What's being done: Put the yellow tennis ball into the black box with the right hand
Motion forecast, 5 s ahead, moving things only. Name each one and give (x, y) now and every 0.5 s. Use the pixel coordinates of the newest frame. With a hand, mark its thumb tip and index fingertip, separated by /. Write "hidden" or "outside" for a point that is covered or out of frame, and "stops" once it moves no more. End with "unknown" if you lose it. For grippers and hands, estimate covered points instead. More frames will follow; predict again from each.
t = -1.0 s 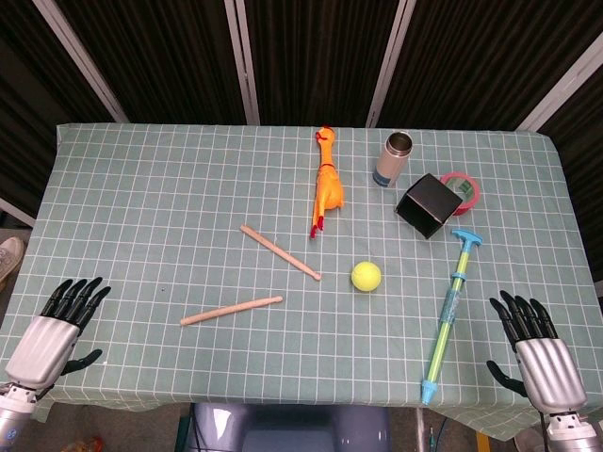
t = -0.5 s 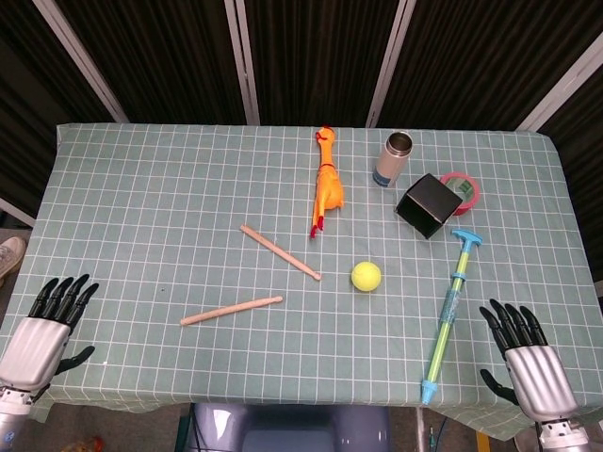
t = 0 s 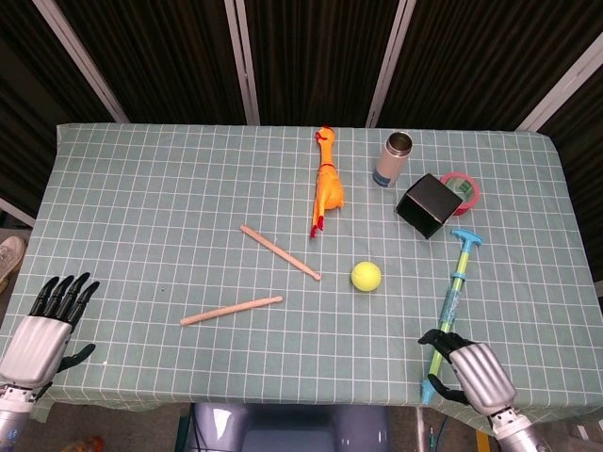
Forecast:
yellow tennis ball: (366, 276) (366, 276) (366, 276) (366, 276) (366, 276) (368, 267) (367, 256) (367, 251) (368, 248) (373, 239) (383, 227)
left robot hand: (93, 346)/(98, 283) (94, 339)/(100, 277) (95, 335)/(101, 273) (94, 331)/(99, 269) (94, 329)/(99, 268) (94, 327)/(99, 266) (93, 326)/(97, 264) (92, 324)/(96, 262) stops
right robot hand: (430, 376)/(419, 342) (393, 359)/(381, 336) (359, 347)/(350, 317) (347, 334)/(340, 304) (359, 320)/(352, 291) (366, 312)/(359, 283) (368, 300)/(361, 272) (365, 291)/(357, 264) (360, 281)/(351, 256) (359, 270)/(350, 245) (365, 258)/(358, 232)

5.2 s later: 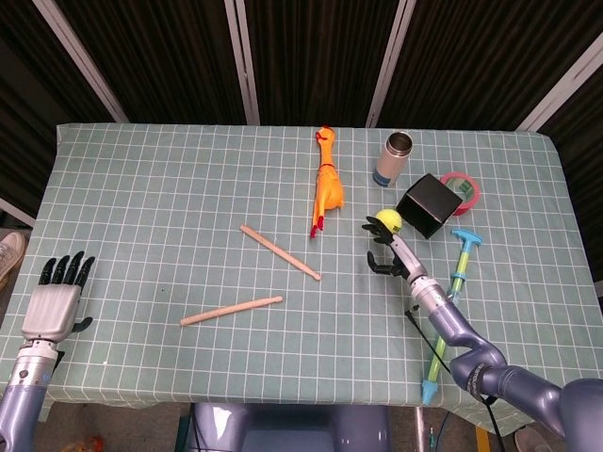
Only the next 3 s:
yellow tennis ball: (387, 222) (399, 210) (408, 208) (419, 202) stops
left robot hand: (90, 319)/(93, 258) (92, 319)/(94, 258) (93, 319)/(97, 259) (94, 319)/(97, 259) (96, 320)/(99, 260) (98, 325)/(104, 263) (97, 334)/(106, 272)
right robot hand: (369, 252)/(363, 226) (385, 242)/(387, 218) (390, 237)/(395, 214) (396, 231)/(397, 205) (395, 239)/(397, 203) (385, 273)/(385, 227) (440, 314)/(435, 265)

